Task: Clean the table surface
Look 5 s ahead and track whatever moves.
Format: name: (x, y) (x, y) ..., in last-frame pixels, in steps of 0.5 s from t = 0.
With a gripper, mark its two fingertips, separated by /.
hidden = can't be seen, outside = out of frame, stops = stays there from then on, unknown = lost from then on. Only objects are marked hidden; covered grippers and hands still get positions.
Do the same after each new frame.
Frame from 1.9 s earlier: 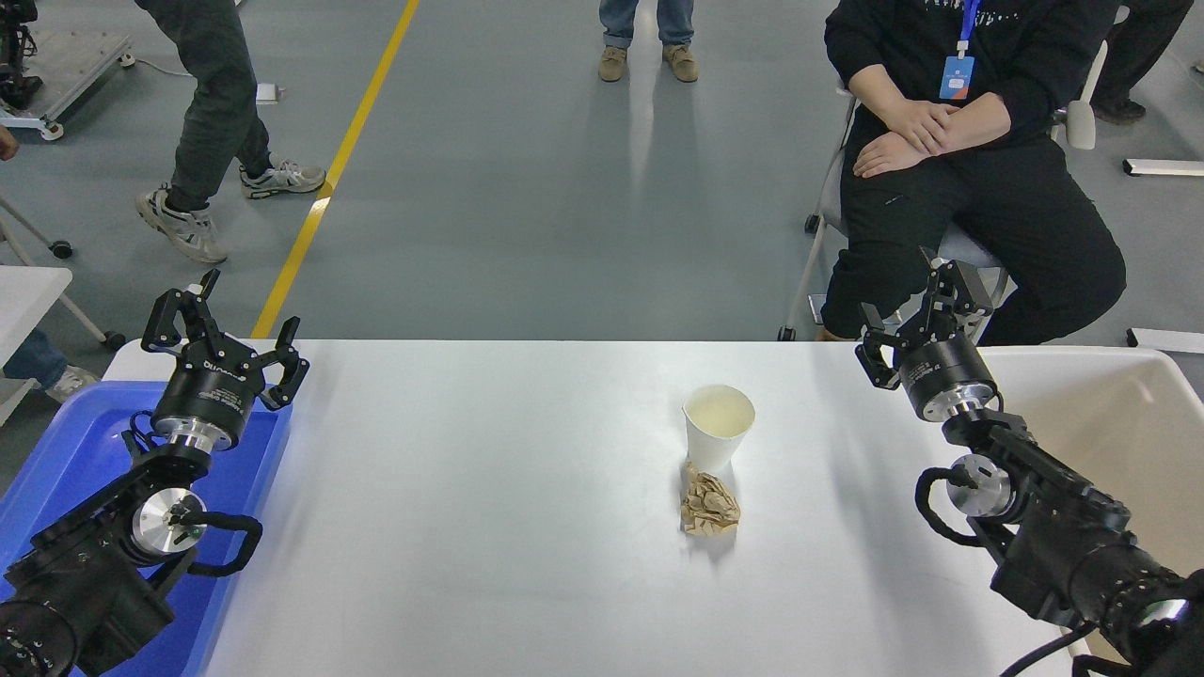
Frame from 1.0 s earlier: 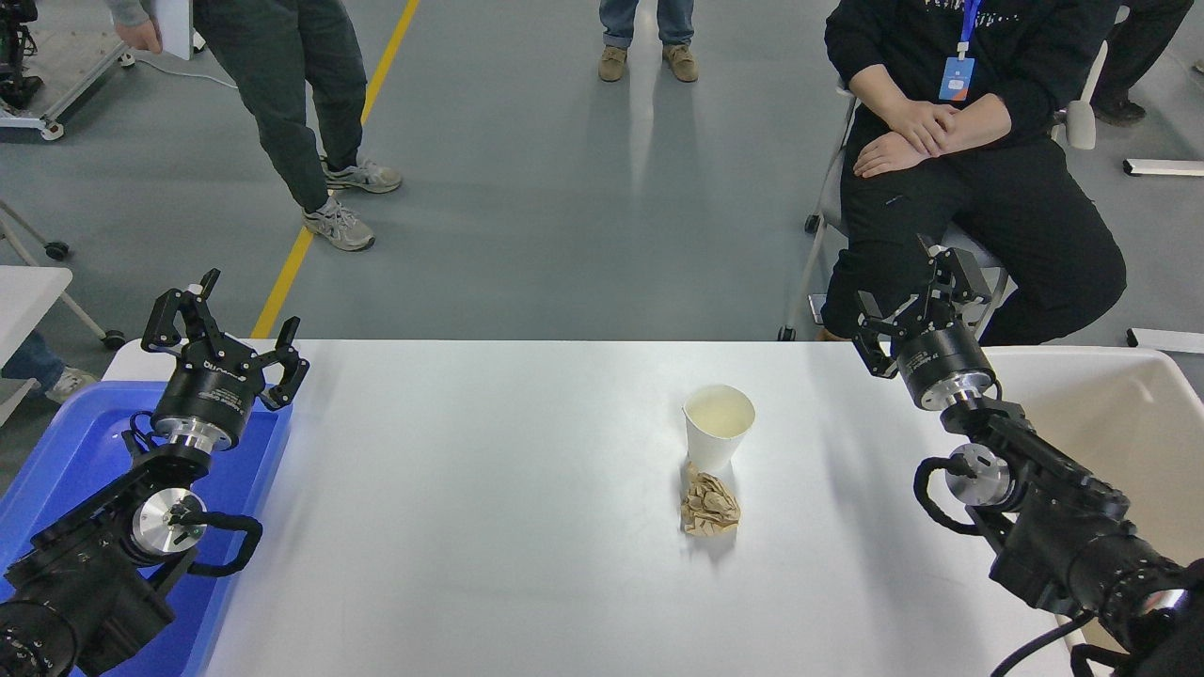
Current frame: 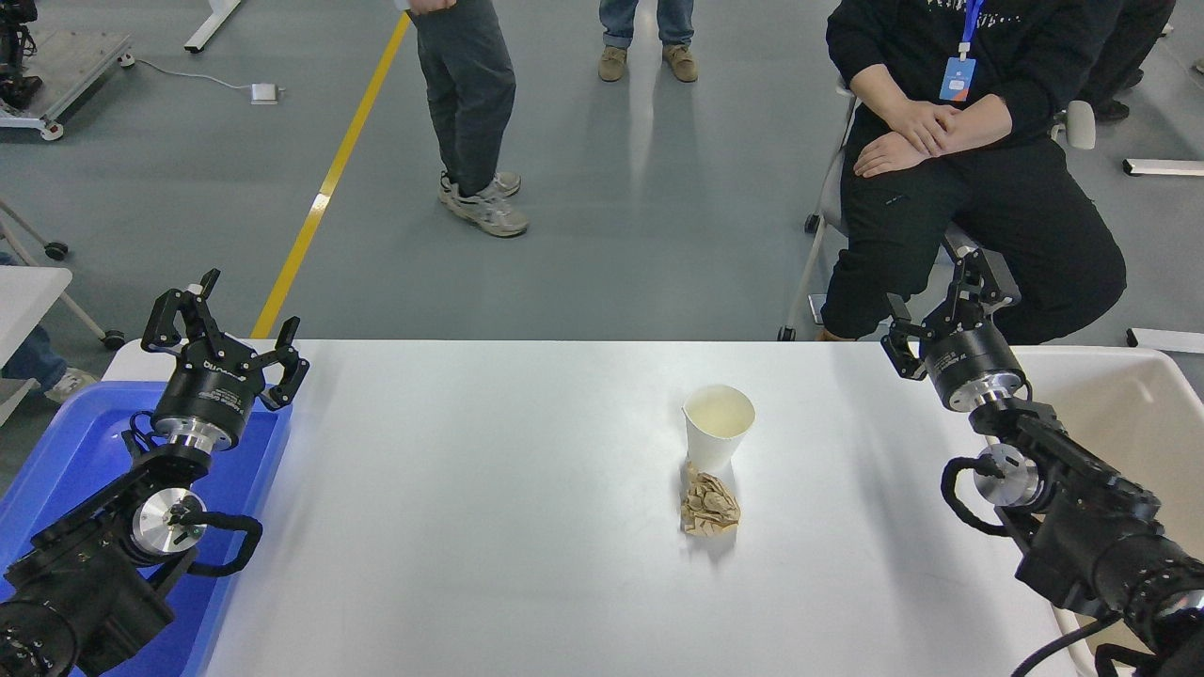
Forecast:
white paper cup: (717, 425) (717, 425) (717, 425) (717, 425) (717, 425) (717, 425) (717, 425) (717, 425) (724, 429) (718, 423) (729, 381)
robot's right gripper: (948, 233)/(894, 286) (897, 233)/(875, 293) (854, 257)/(895, 289) (742, 323)/(795, 306) (703, 366)/(755, 338) (709, 402)/(757, 372) (718, 424)/(762, 392) (719, 425)/(752, 400) (740, 417)/(740, 417) (734, 423)/(734, 423) (733, 377)/(733, 377)

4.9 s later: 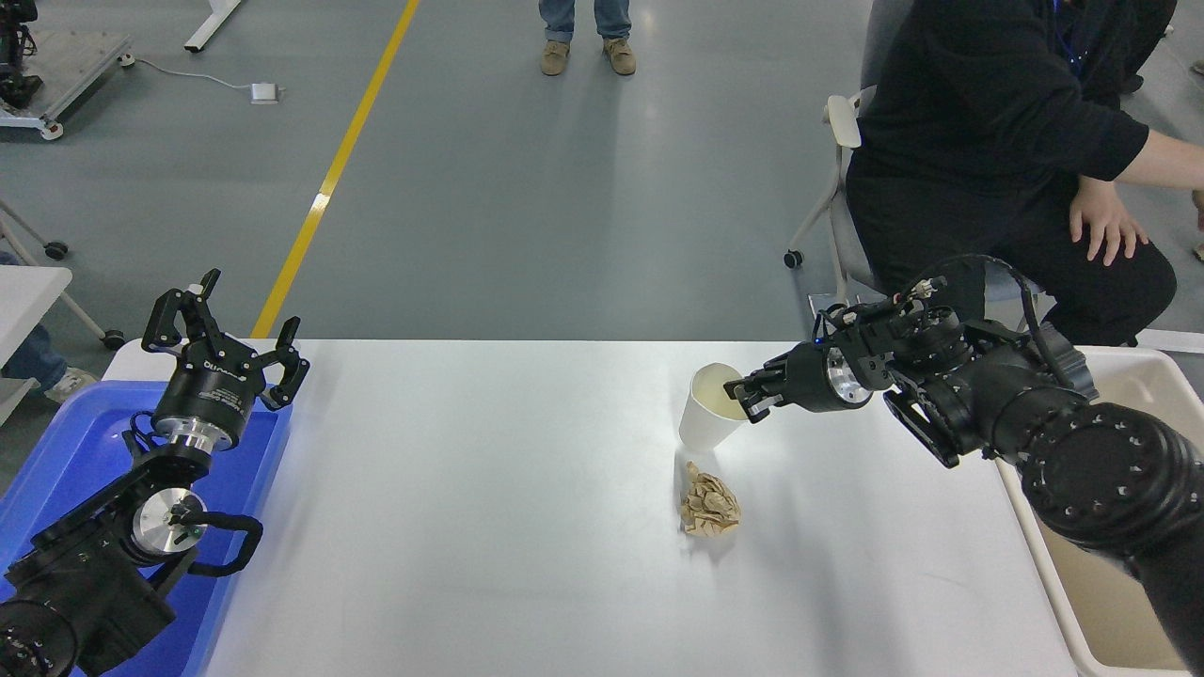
white paper cup: (713, 406) (795, 280) (898, 203) (1064, 212) hidden hidden (1174, 470) (1151, 491) (1108, 496) (1112, 491) hidden
robot's right gripper: (726, 394)/(726, 394) (808, 267)/(808, 267) (898, 182)/(898, 182) (1070, 203)/(1070, 203) outside outside outside (1177, 505)/(1177, 505) (1135, 509)/(1135, 509) (1131, 503)/(1139, 508) (1121, 467)/(1178, 505)

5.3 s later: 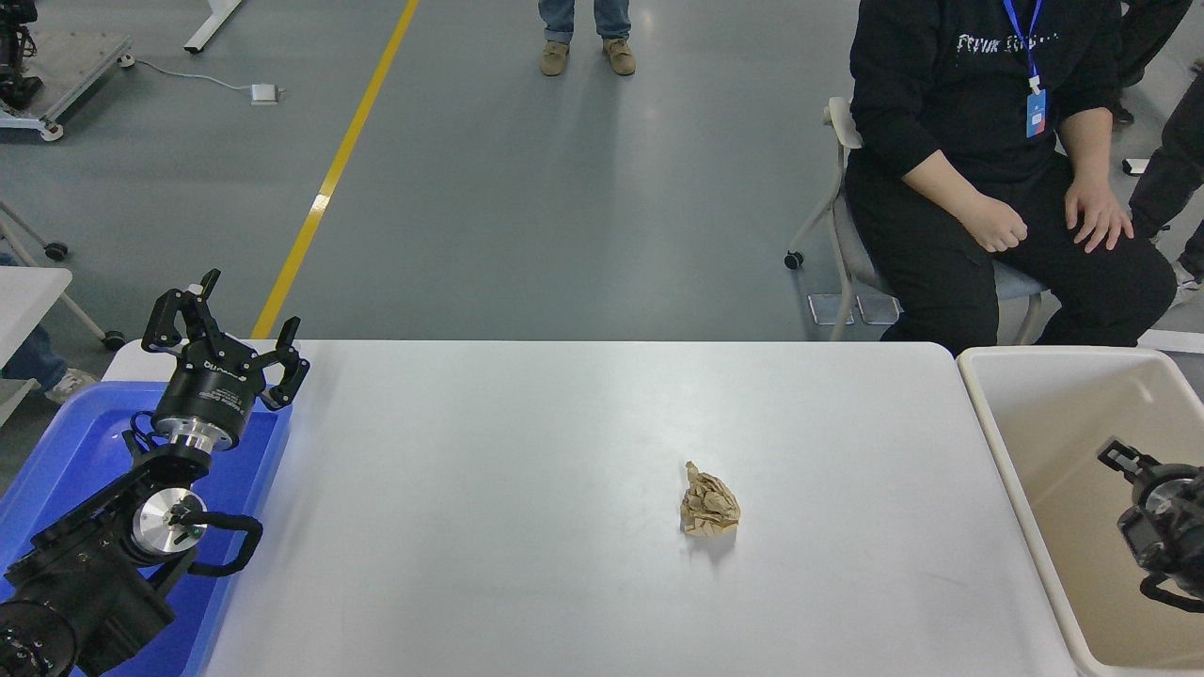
robot's right gripper: (1117, 436)/(1191, 486) (1131, 305)/(1171, 369) (1102, 97)/(1076, 179) (1039, 65)/(987, 146) (1006, 128)/(941, 194) (996, 200)/(929, 256) (1018, 200)/(952, 256) (980, 178)/(953, 246) (841, 232)/(888, 264) (733, 326)/(791, 315) (689, 426)/(743, 391)

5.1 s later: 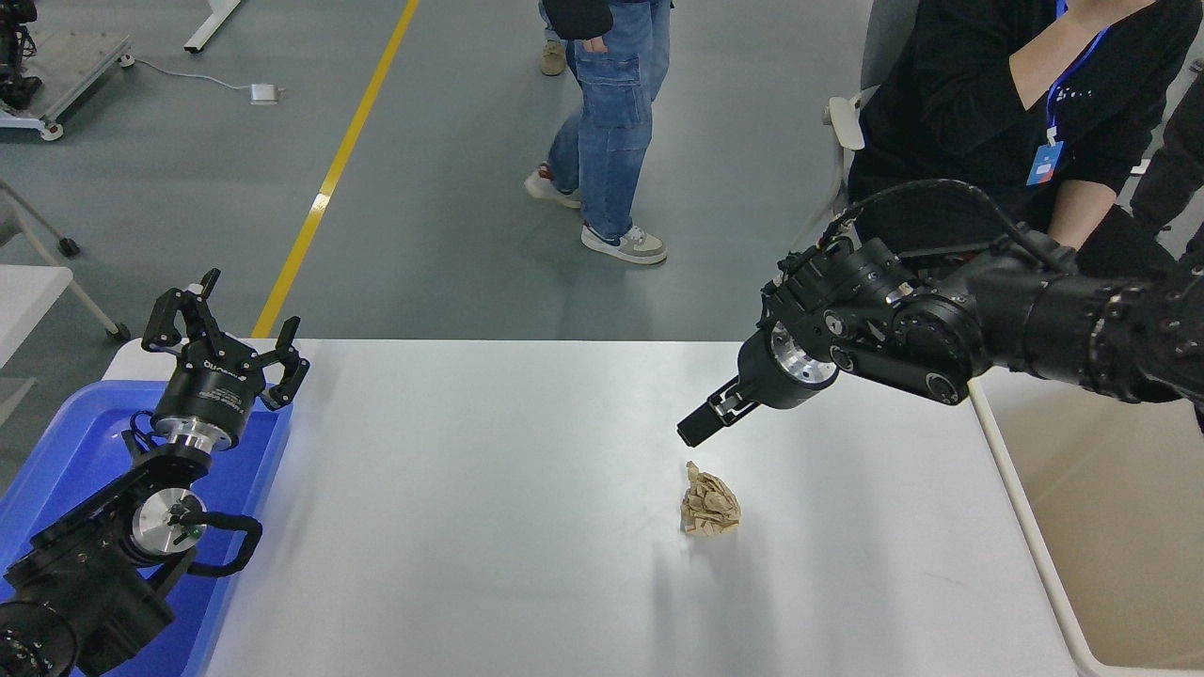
crumpled brown paper: (709, 504) (709, 504) (709, 504) (709, 504) (709, 504) (709, 504) (714, 507) (706, 500) (691, 444) (749, 332) (895, 196)
robot's right gripper: (682, 440)/(734, 401) (677, 485)/(727, 445) (697, 520)/(747, 483) (690, 516)/(740, 480) (682, 520)/(733, 487) (686, 522)/(736, 492) (707, 512)/(709, 511) (707, 507)/(707, 507) (678, 462)/(678, 462) (733, 356)/(733, 356) (876, 185)/(876, 185)

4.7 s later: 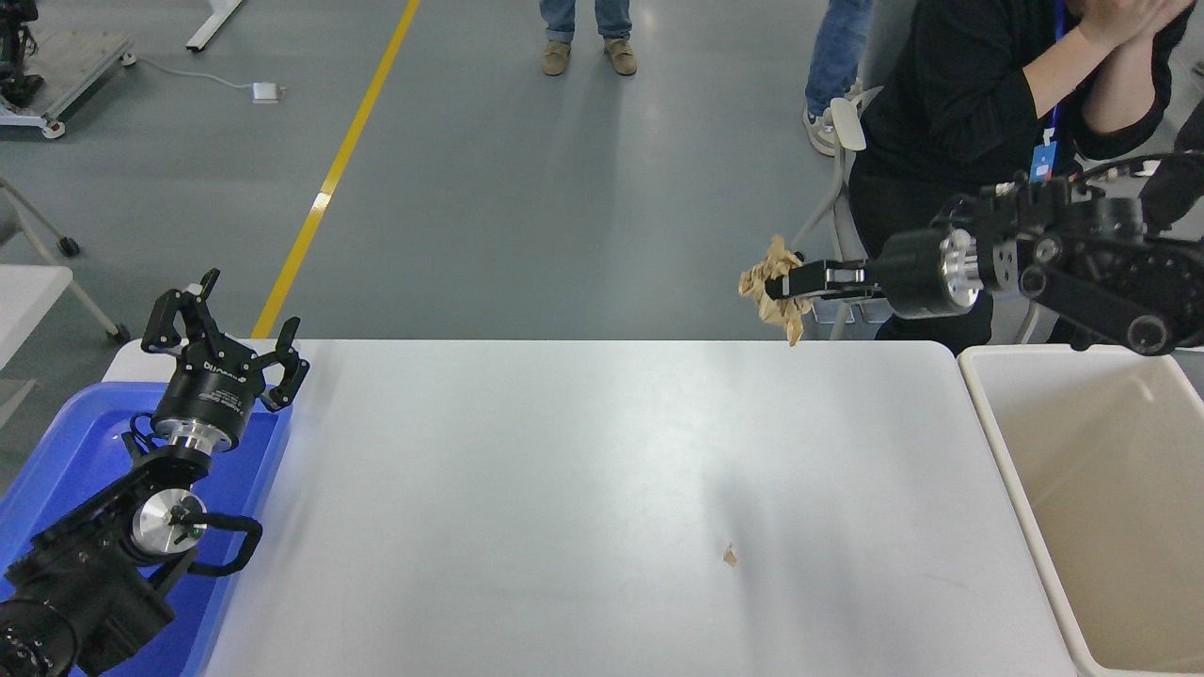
crumpled brown paper: (775, 288) (963, 145) (1158, 168) hidden (1200, 406) (1158, 466) (1109, 512) (1096, 519) hidden hidden hidden
robot's right gripper: (764, 301)/(764, 301) (961, 140)/(961, 140) (1194, 121)/(1194, 121) outside outside (1189, 460)/(1189, 460) (1121, 506)/(1121, 506) (1103, 510)/(1105, 515) (1110, 474)/(1137, 546) (1129, 417)/(1147, 489) (1110, 165)/(1070, 243)

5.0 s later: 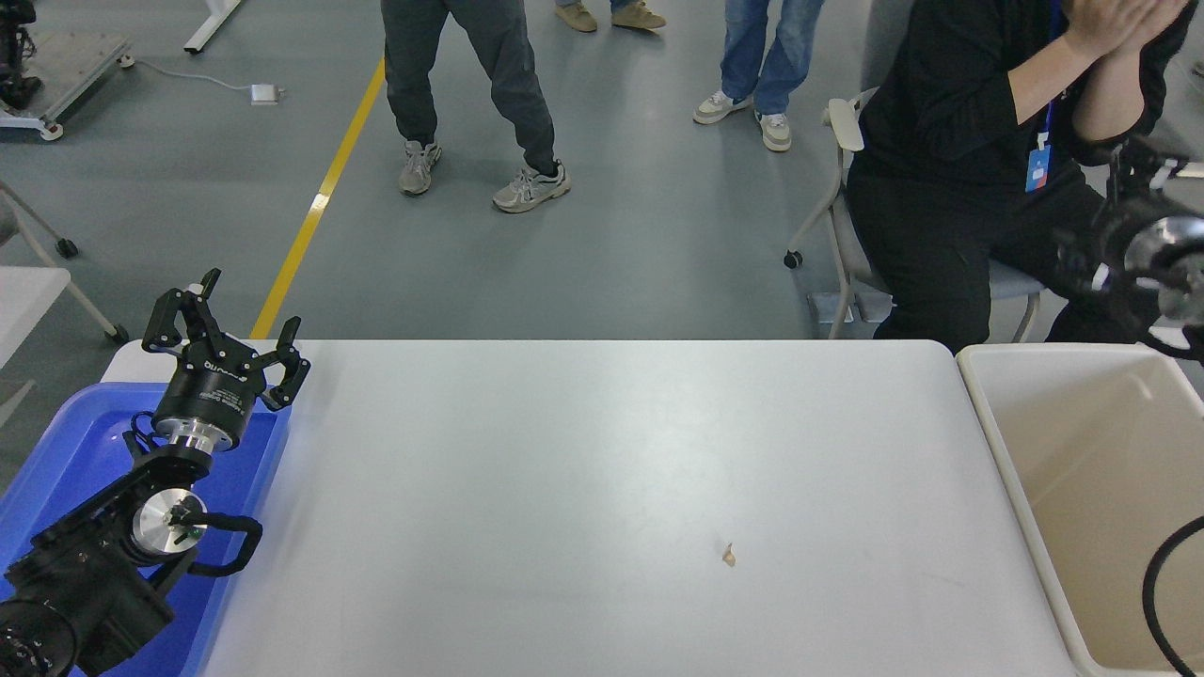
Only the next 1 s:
robot's right gripper: (1110, 156)/(1068, 234) outside/(1087, 30) (1161, 18)/(1062, 90)

